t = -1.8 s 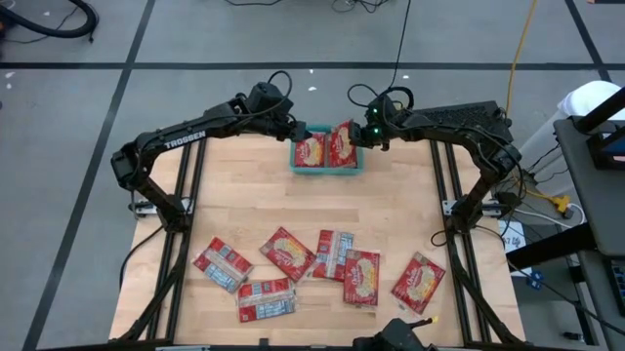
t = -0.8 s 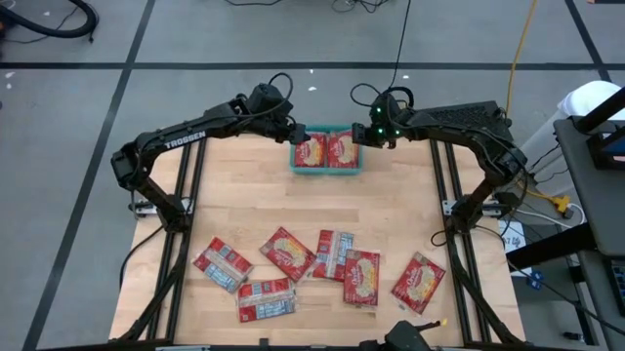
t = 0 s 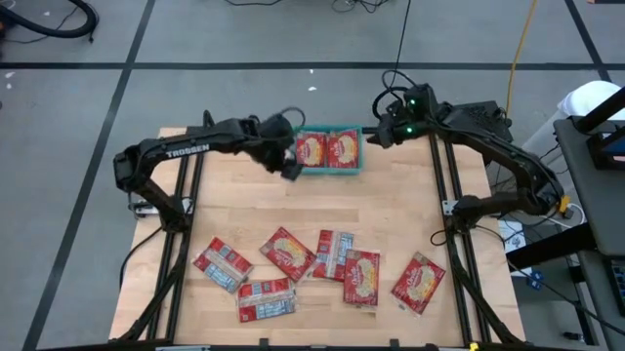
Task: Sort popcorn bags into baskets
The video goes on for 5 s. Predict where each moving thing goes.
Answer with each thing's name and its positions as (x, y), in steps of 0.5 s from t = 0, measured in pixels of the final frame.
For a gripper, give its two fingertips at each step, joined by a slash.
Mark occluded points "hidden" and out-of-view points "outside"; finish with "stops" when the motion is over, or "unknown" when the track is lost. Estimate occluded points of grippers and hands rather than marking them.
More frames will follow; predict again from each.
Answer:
red popcorn bag: (288, 254) (288, 254) (288, 254) (293, 253) (298, 251) (308, 227) (321, 180) (327, 166) (330, 160) (337, 149) (345, 138)
robot's left gripper: (289, 173)/(297, 177) (272, 227)/(282, 232) (257, 250)/(271, 257) (260, 248)/(270, 255) (273, 242)/(273, 242) (294, 210)/(294, 210) (311, 177)/(311, 177) (315, 159)/(315, 159) (309, 136)/(310, 138) (303, 132)/(308, 135) (329, 122)/(336, 123)
robot's right gripper: (367, 140)/(372, 138) (377, 147)/(381, 143) (381, 155)/(383, 150) (380, 161)/(382, 156) (378, 161)/(381, 156) (366, 165)/(368, 161) (348, 177)/(351, 168) (334, 170)/(335, 160) (331, 158)/(331, 158) (342, 137)/(342, 137) (353, 126)/(353, 126)

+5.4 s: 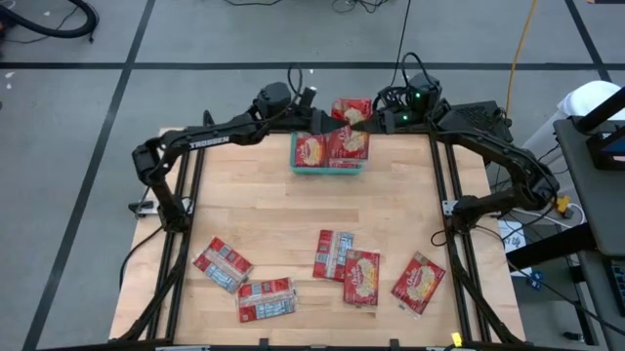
red popcorn bag: (351, 130) (347, 130) (325, 125) (310, 131) (310, 136) (310, 140) (309, 143) (308, 145) stops
robot's left gripper: (345, 123)/(348, 123) (343, 128)/(344, 128) (323, 121)/(323, 121) (303, 126)/(303, 126) (300, 137)/(301, 137) (308, 138)/(309, 137) (307, 140)/(308, 140) (300, 144)/(305, 143) (295, 140)/(305, 139) (290, 123)/(297, 123) (293, 147)/(295, 148)
robot's right gripper: (352, 126)/(352, 126) (350, 125)/(350, 125) (352, 120)/(354, 121) (354, 124)/(358, 124) (354, 124)/(358, 124) (355, 124)/(359, 124) (357, 123)/(360, 123) (357, 123)/(360, 122) (357, 123)/(360, 122) (357, 123)/(360, 123) (359, 134)/(362, 135)

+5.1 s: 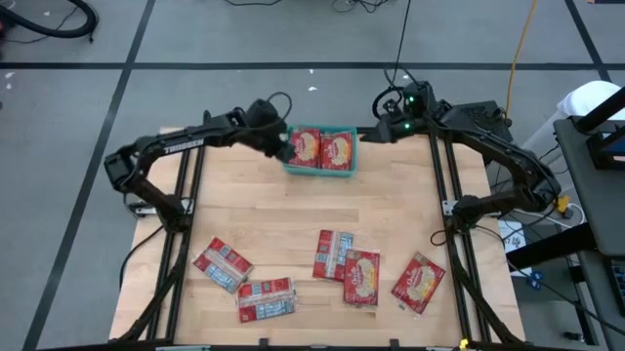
red popcorn bag: (223, 265) (223, 265) (223, 265) (223, 265) (223, 265) (227, 268) (252, 256) (281, 233) (297, 220) (307, 212) (329, 194)
robot's left gripper: (293, 156)/(295, 157) (284, 218)/(285, 220) (256, 249)/(261, 256) (228, 242)/(224, 255) (230, 242)/(224, 257) (232, 258)/(232, 259) (257, 242)/(257, 242) (281, 217)/(281, 217) (294, 210)/(294, 210) (299, 207)/(299, 207) (300, 186)/(303, 190)
robot's right gripper: (360, 139)/(364, 139) (366, 169)/(370, 167) (371, 196)/(376, 191) (372, 204)/(375, 198) (372, 204)/(375, 197) (372, 203)/(375, 196) (366, 197)/(369, 190) (345, 190)/(348, 184) (316, 211)/(318, 202) (312, 214)/(312, 212) (336, 192)/(337, 192)

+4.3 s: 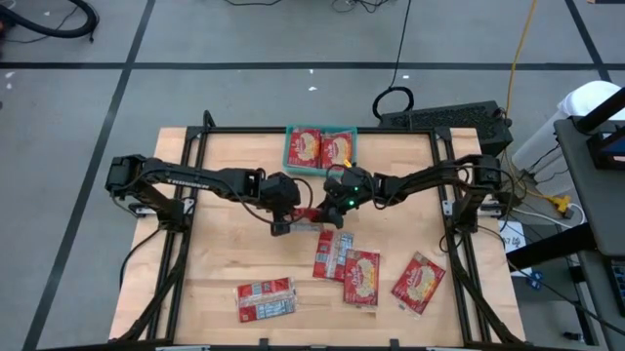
red popcorn bag: (298, 219) (320, 201) (347, 174) (363, 144) (357, 135) (354, 136) (348, 132) (340, 108) (340, 81) (348, 89) (347, 109)
robot's left gripper: (294, 209)/(294, 209) (300, 198)/(302, 202) (301, 165)/(306, 168) (293, 124)/(302, 120) (313, 134)/(326, 125) (333, 134)/(342, 126) (340, 133)/(340, 133) (327, 113)/(327, 112) (326, 71)/(327, 70) (340, 88)/(341, 88) (334, 103)/(335, 103)
robot's right gripper: (311, 219)/(312, 213) (323, 201)/(323, 200) (352, 176)/(352, 175) (368, 145)/(368, 144) (365, 140)/(366, 139) (365, 144)/(365, 144) (361, 152)/(362, 149) (367, 146)/(371, 136) (367, 130)/(371, 130) (366, 123)/(366, 125) (371, 143)/(371, 145)

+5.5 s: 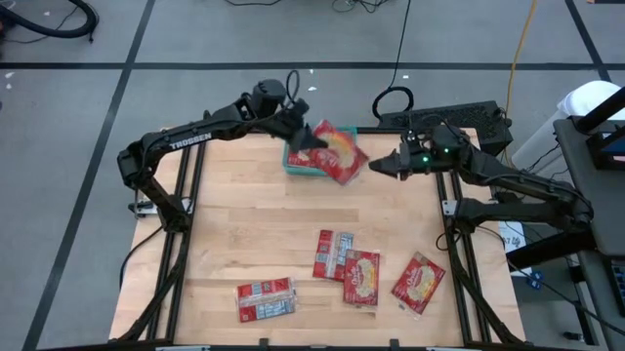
red popcorn bag: (335, 152) (338, 176) (339, 189) (338, 174) (337, 131) (337, 129) (336, 139) (336, 144) stops
robot's left gripper: (327, 145)/(327, 145) (335, 174)/(335, 175) (334, 176)/(334, 176) (331, 157)/(332, 160) (311, 112)/(316, 116) (303, 105)/(310, 110) (305, 114)/(312, 119) (305, 113)/(312, 119) (305, 114)/(312, 119) (302, 119)/(309, 125) (300, 123)/(308, 128)
robot's right gripper: (369, 164)/(370, 167) (355, 172)/(355, 174) (344, 181)/(345, 181) (343, 169)/(343, 169) (346, 128)/(346, 128) (339, 129)/(339, 129) (339, 138)/(340, 138) (343, 139)/(343, 139) (345, 142)/(345, 142) (345, 143)/(349, 146) (354, 134)/(359, 137)

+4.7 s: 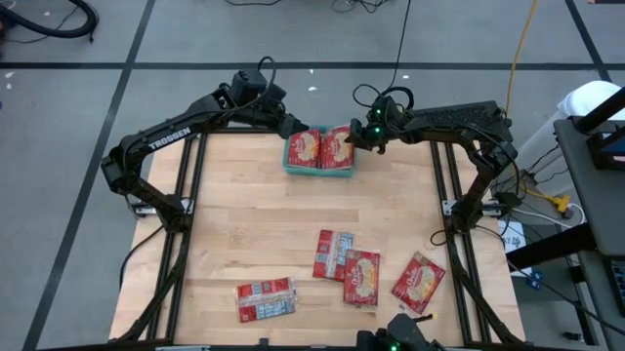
robot's left gripper: (300, 123)/(308, 128) (300, 122)/(308, 128) (302, 126)/(309, 131) (307, 136)/(315, 143) (307, 135)/(316, 141) (308, 137)/(316, 144) (295, 177)/(303, 186) (276, 245)/(281, 261) (245, 279)/(249, 296) (239, 276)/(236, 299) (243, 281)/(237, 297)
robot's right gripper: (345, 140)/(350, 144) (347, 127)/(351, 128) (343, 140)/(343, 140) (348, 147)/(348, 147) (349, 152)/(349, 152) (349, 151)/(349, 151) (358, 141)/(358, 141) (373, 147)/(373, 147) (393, 172)/(393, 172) (401, 183)/(401, 183) (398, 182)/(398, 182)

